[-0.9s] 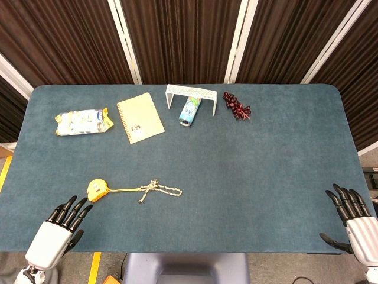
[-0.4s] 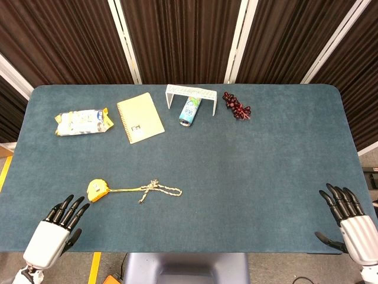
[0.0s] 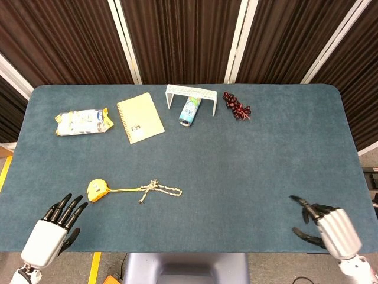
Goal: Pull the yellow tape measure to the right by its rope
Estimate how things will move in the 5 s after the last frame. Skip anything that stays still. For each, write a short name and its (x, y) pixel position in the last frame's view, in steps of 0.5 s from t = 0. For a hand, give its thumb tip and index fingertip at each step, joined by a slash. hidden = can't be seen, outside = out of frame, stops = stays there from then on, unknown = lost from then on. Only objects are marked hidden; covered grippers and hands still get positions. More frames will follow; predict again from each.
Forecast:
yellow tape measure: (98, 190) (98, 190) (98, 190) (98, 190) (98, 190) (98, 190) (98, 190) (100, 190) (121, 190) (184, 187) (237, 188)
knotted beige rope: (158, 189) (158, 189) (158, 189) (158, 189) (158, 189) (158, 189) (158, 189) (161, 191) (182, 182) (245, 180) (301, 177)
left robot hand: (79, 228)/(87, 203) (78, 228)/(86, 202) (80, 230)/(89, 204) (81, 232)/(91, 207) (82, 234)/(93, 209) (83, 235)/(94, 210) (84, 237)/(94, 212) (84, 237)/(95, 212) (87, 238)/(99, 214) (89, 238)/(102, 214) (91, 238)/(104, 214)
right robot hand: (292, 229)/(290, 196) (242, 216)/(237, 205) (211, 205)/(208, 197) (200, 204)/(196, 195) (190, 204)/(186, 195) (184, 203)/(180, 195) (180, 198)/(177, 191) (183, 193)/(181, 190) (206, 182)/(204, 177) (270, 179)/(271, 175) (330, 182)/(330, 175)

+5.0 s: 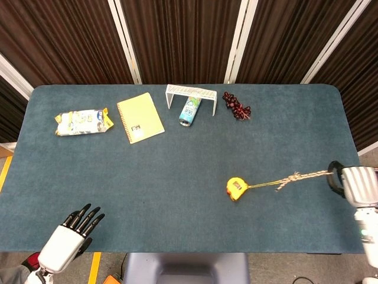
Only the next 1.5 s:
yellow tape measure: (237, 188) (248, 189) stops
knotted beige rope: (301, 177) (309, 185) (307, 193) (307, 193)
left robot hand: (91, 238)/(104, 214) (91, 238)/(104, 214) (89, 235)/(100, 211) (80, 231)/(89, 206)
right robot hand: (330, 182)/(330, 175) (330, 186)/(334, 166) (321, 204)/(341, 162) (344, 223)/(366, 180)

